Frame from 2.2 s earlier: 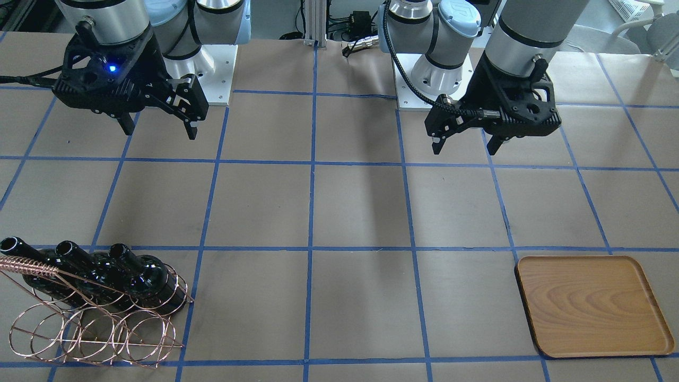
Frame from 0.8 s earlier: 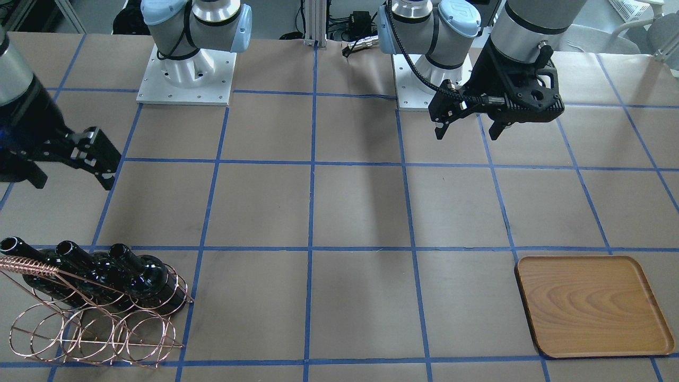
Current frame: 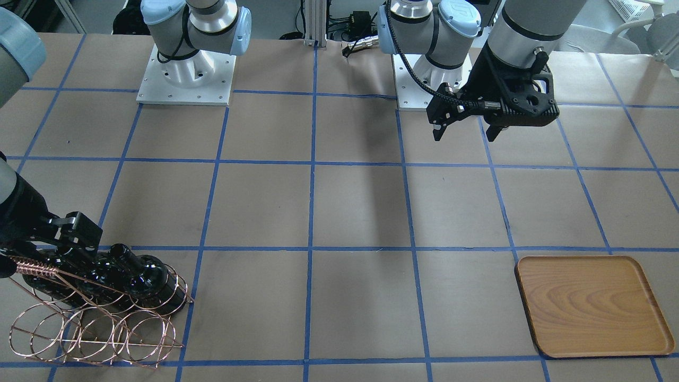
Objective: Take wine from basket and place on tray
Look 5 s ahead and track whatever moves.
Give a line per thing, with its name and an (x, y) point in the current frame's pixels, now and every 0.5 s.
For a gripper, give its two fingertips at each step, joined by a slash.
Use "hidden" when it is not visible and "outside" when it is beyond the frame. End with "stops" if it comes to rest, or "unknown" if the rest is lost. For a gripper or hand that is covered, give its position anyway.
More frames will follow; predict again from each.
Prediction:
dark wine bottle: (98, 272) (98, 272) (94, 268) (88, 263) (85, 255) (105, 224) (150, 209) (229, 217) (309, 224) (326, 221) (336, 217)
robot's left gripper: (486, 138)/(438, 138) (485, 138)/(437, 138) (485, 138)/(437, 138) (486, 139)/(438, 139) (496, 138)/(448, 140) (513, 141)/(465, 145) (532, 143)/(486, 149) (549, 145)/(504, 153) (564, 148)/(518, 153) stops
robot's right gripper: (92, 251)/(33, 250) (93, 253)/(44, 253) (88, 254)/(62, 253) (83, 254)/(64, 254) (55, 221)/(32, 220) (52, 169)/(28, 167) (152, 171)/(132, 167) (265, 196)/(248, 192) (319, 198)/(304, 192) (342, 189)/(328, 183) (349, 187)/(334, 181)

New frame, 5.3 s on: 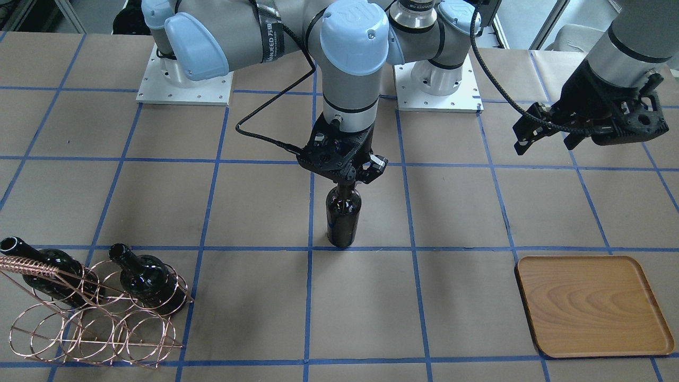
robot's left gripper: (564, 146)/(519, 151) (561, 143)/(516, 148) (560, 150)/(514, 155) (543, 155)/(495, 158) (483, 156)/(433, 156) (419, 167)/(370, 163) (380, 186)/(333, 181) (371, 200)/(328, 193) (369, 202)/(332, 196) (361, 201)/(344, 198) (361, 200)/(346, 197)
robot's right gripper: (350, 187)/(336, 180) (357, 190)/(328, 179) (351, 187)/(308, 175) (279, 177)/(226, 169) (205, 155)/(146, 152) (201, 142)/(141, 142) (197, 148)/(136, 149) stops

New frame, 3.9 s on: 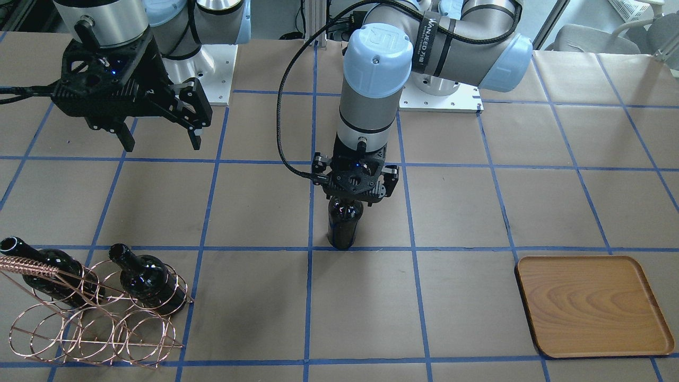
dark wine bottle: (345, 215) (346, 215) (347, 214) (364, 216) (418, 225) (506, 243) (558, 255) (598, 266) (611, 277) (624, 287) (622, 291)
robot's left gripper: (370, 202)/(331, 195) (362, 202)/(342, 199) (361, 200)/(346, 197) (366, 200)/(350, 197) (438, 211)/(420, 209) (534, 227)/(516, 225) (613, 239)/(594, 237) (648, 250)/(630, 247) (669, 264)/(651, 261) (670, 273)/(653, 271) (666, 281)/(649, 278)

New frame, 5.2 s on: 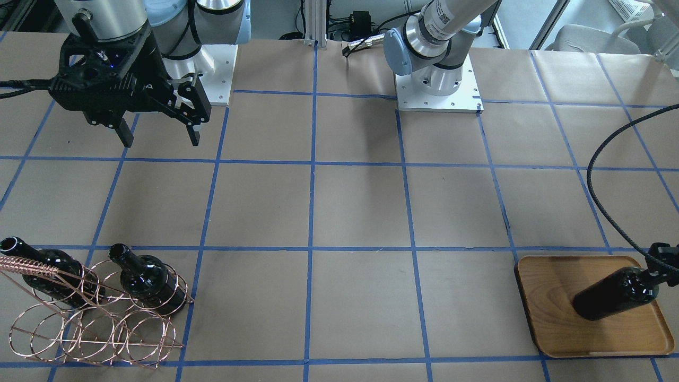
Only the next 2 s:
robot's left gripper: (666, 280)/(648, 278) outside/(639, 255) (650, 201)/(599, 199) (562, 169)/(508, 169) (516, 146)/(462, 142)

